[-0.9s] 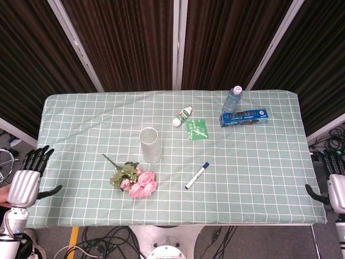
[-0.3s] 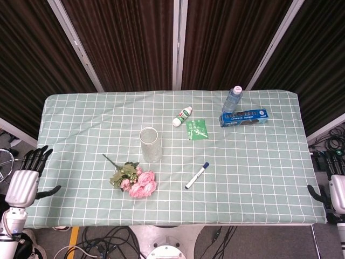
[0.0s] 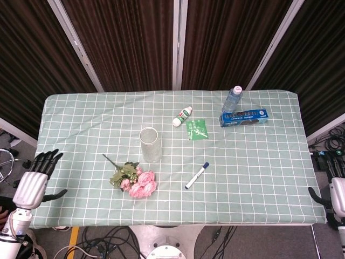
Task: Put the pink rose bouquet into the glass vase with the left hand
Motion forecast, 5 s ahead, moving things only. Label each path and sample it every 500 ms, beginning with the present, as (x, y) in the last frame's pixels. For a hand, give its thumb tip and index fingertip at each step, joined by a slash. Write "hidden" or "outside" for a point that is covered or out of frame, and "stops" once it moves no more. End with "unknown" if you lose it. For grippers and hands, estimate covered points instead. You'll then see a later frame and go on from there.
pink rose bouquet: (134, 179) (134, 179) (134, 179) (134, 179) (134, 179) (134, 179) (134, 179) (132, 181) (126, 181) (115, 180) (108, 176)
left robot hand: (67, 190)/(63, 154) (91, 197)/(96, 161) (114, 201)/(128, 167) (126, 200)/(143, 168) (132, 199)/(150, 169) (135, 200)/(154, 170) (137, 199)/(157, 170) (139, 199)/(154, 177) (137, 196)/(147, 178) (123, 191)/(134, 174) (116, 186)/(125, 169)
right robot hand: (309, 188)/(325, 154) (313, 185)/(330, 152) (310, 186)/(325, 152) (312, 186)/(329, 152) (313, 186)/(330, 152) (314, 186)/(332, 152) (315, 187)/(334, 153) stops

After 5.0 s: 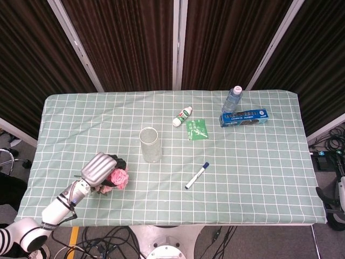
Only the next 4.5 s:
pink rose bouquet: (108, 176) (82, 147) (69, 107) (62, 97) (80, 97) (117, 105) (131, 112) (147, 121) (156, 127) (156, 127)
left robot hand: (116, 186)/(125, 169) (89, 153)/(94, 135) (77, 117)/(70, 96) (58, 94)/(45, 78) (72, 85)/(61, 70) (114, 93)/(105, 78) (133, 104)/(122, 89) (135, 115)/(124, 79) (120, 122)/(102, 76) (95, 122)/(69, 79)
right robot hand: (317, 187)/(336, 154) (316, 193)/(333, 160) (314, 193)/(332, 159) (313, 193)/(331, 159) (313, 193)/(330, 159) (314, 192)/(331, 159) (311, 192)/(328, 158) (314, 193)/(331, 159) stops

